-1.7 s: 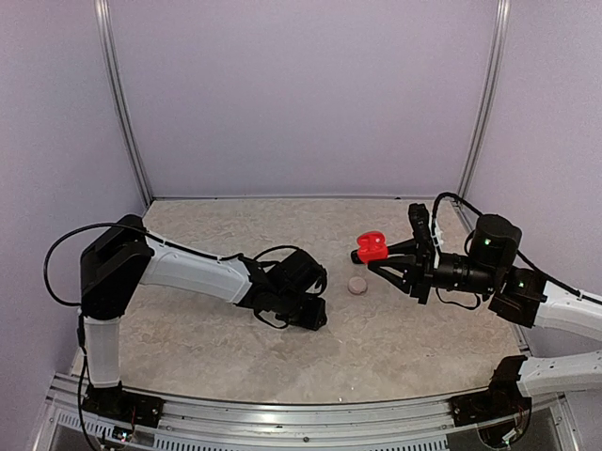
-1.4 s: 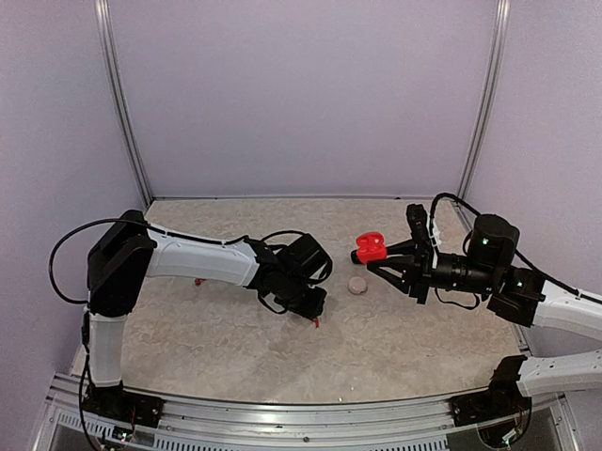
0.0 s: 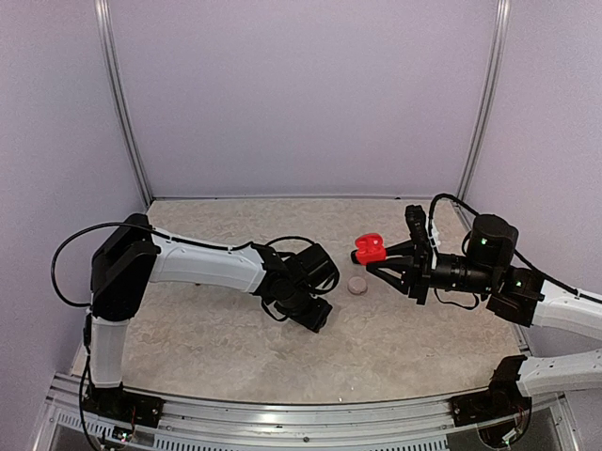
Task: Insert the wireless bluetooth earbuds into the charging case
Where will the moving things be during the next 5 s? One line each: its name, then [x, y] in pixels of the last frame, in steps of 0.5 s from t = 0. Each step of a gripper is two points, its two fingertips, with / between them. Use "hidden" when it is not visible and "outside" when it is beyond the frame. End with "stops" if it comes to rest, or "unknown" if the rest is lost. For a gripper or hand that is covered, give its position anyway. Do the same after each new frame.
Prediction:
red charging case: [370, 248] [370, 248] [370, 248] [370, 249] [371, 250] [372, 249] [373, 243] [378, 230] [376, 214] [366, 213] [367, 212]
red earbud: hidden hidden hidden [304, 329] hidden hidden hidden [309, 206] [337, 206] [356, 207] [360, 206]
robot's left gripper: [302, 313]/[323, 324] [296, 317]/[317, 330] [287, 322]/[303, 334] [303, 315]/[315, 323] [302, 324]/[309, 330] [303, 325]/[307, 328] [310, 263]/[314, 266] [309, 193]/[312, 195] [338, 201]/[341, 204] [354, 204]/[358, 207] [358, 202]/[362, 205]
robot's right gripper: [369, 265]/[371, 257] [369, 265]/[371, 257] [369, 265]/[371, 258] [369, 266]/[371, 258] [370, 266]/[373, 259] [371, 266]/[373, 259] [371, 258]/[373, 250] [374, 243]/[377, 233] [366, 232]/[370, 221] [356, 229]/[361, 219] [353, 229]/[358, 220]

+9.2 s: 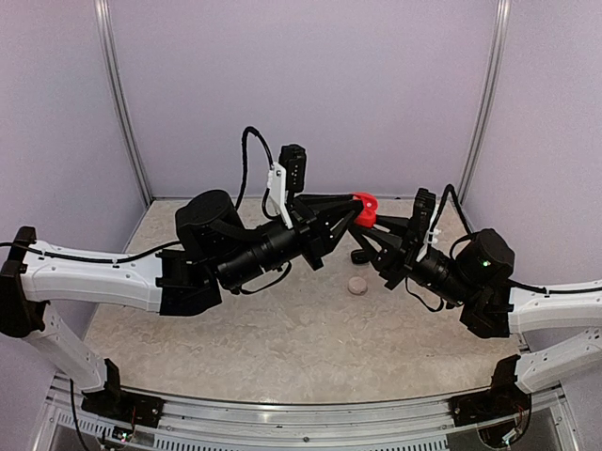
red charging case: [363, 210] [363, 210] [362, 210] [359, 211] [354, 215] stops
red earbud: [357, 206] [356, 206] [356, 207] [354, 208] [350, 211] [346, 212] [344, 213] stops
robot's left gripper: [354, 200]/[359, 204] [350, 198]/[357, 203] [349, 199]/[356, 203] [351, 201]/[356, 206] [348, 205]/[353, 209] [341, 206]/[346, 210] [340, 208]/[344, 213] [339, 211]/[343, 216] [338, 214]/[347, 225] [316, 202]/[338, 232] [310, 199]/[335, 228]
robot's right gripper: [352, 226]/[356, 218] [352, 226]/[356, 218] [351, 226]/[356, 218] [349, 227]/[354, 219] [344, 231]/[349, 223] [342, 233]/[347, 224] [341, 234]/[346, 225] [339, 235]/[343, 226] [338, 236]/[342, 228] [342, 231]/[347, 222] [343, 234]/[347, 224]

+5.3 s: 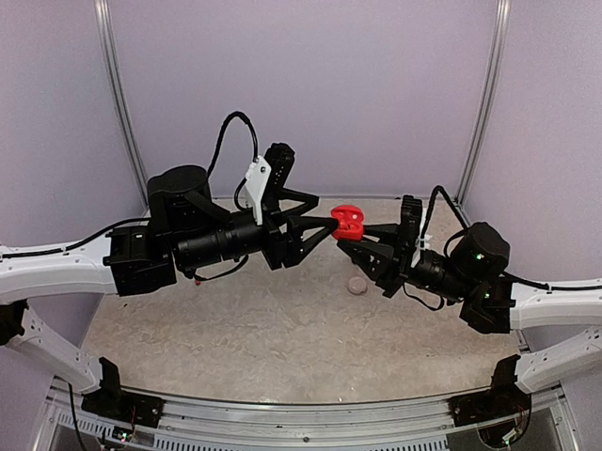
red charging case: [347, 222] [347, 224] [346, 225] [345, 227] [344, 229] [347, 229] [360, 223] [370, 220] [368, 224] [365, 226] [364, 227]
red earbud: [341, 225] [341, 226] [341, 228] [340, 230] [340, 232] [341, 231] [353, 225] [363, 222] [361, 226] [359, 228] [357, 229]
robot's left gripper: [318, 201]/[337, 223] [325, 209]/[339, 230] [330, 216]/[341, 233] [331, 216]/[338, 227] [334, 214]/[340, 224] [327, 205]/[341, 228] [254, 171]/[288, 181] [190, 257]/[215, 248] [185, 276]/[198, 268] [188, 287]/[198, 281] [195, 280]/[201, 277]
robot's right gripper: [340, 241]/[344, 231] [339, 244]/[343, 234] [339, 245]/[342, 235] [338, 246]/[341, 237] [338, 250]/[340, 239] [338, 249]/[341, 239] [356, 240]/[359, 231] [364, 239]/[367, 231] [363, 240]/[366, 233] stops

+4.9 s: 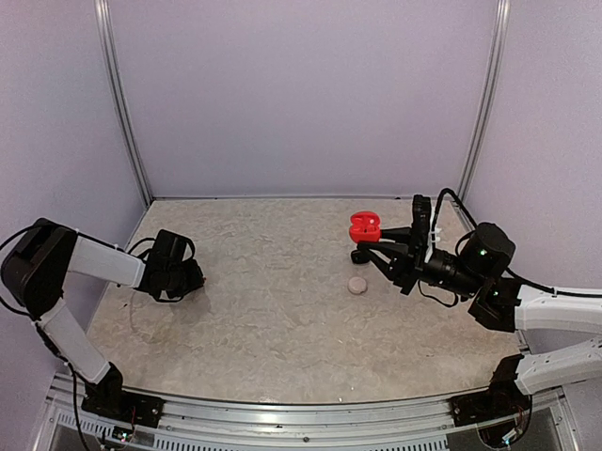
red charging case: [364, 227] [363, 227] [363, 227] [363, 229] [360, 236] [353, 246] stops
red earbud: [357, 229] [357, 229] [357, 229] [357, 231] [353, 238] [346, 249] [343, 249] [343, 248] [343, 248] hidden [343, 248]
red earbud: [201, 280] [205, 276] [210, 269] [232, 242] [269, 221] [309, 232] [329, 235] [339, 240] [341, 242] [346, 245] [354, 246]
robot's left gripper: [193, 282]/[201, 278] [199, 275]/[202, 273] [201, 273]/[205, 272] [225, 237]/[229, 238] [258, 210]/[264, 213] [304, 227]/[309, 232] [324, 230]/[329, 236] [334, 237]/[339, 243] [335, 238]/[340, 244] [338, 245]/[343, 251] [332, 244]/[341, 256]
robot's right gripper: [360, 243]/[363, 236] [359, 243]/[362, 236] [359, 244]/[362, 236] [360, 245]/[363, 237] [355, 253]/[358, 246] [351, 263]/[352, 255] stops

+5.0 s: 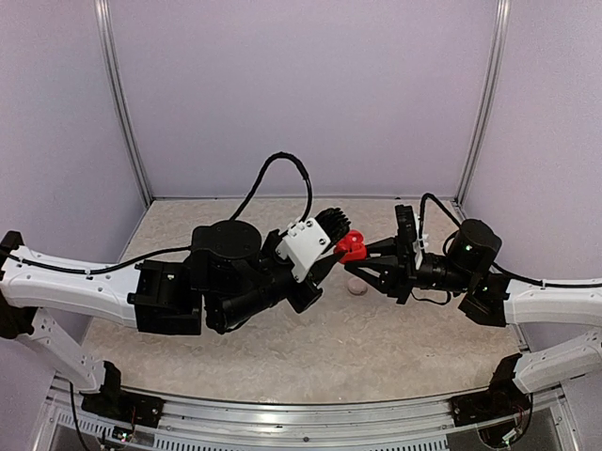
red charging case: [350, 245] [351, 244] [353, 249] [353, 256] [353, 258] [353, 264] [343, 248] [326, 252] [323, 266] [326, 271] [326, 271]
red earbud: [343, 248] [343, 247] [346, 252] [346, 260] [345, 262] hidden hidden hidden hidden hidden hidden
red earbud: [354, 246] [357, 244] [360, 249] [361, 256] [360, 258] hidden hidden hidden hidden hidden hidden
robot's left gripper: [333, 243]/[342, 255] [312, 243]/[327, 264] [287, 215]/[311, 245] [326, 247]/[340, 285] [343, 257]/[356, 300] [346, 260]/[359, 306] [313, 230]/[341, 281] [254, 208]/[291, 229] [229, 212]/[265, 222] [218, 210]/[252, 216] [215, 210]/[250, 211]
robot's right gripper: [346, 264]/[347, 256] [348, 262]/[348, 254] [351, 267]/[351, 257] [352, 276]/[350, 266] [352, 279]/[349, 268] [351, 280]/[348, 270] [340, 262]/[339, 255] [323, 263]/[327, 259] [322, 278]/[327, 276] [324, 280]/[335, 277] [323, 256]/[344, 248]

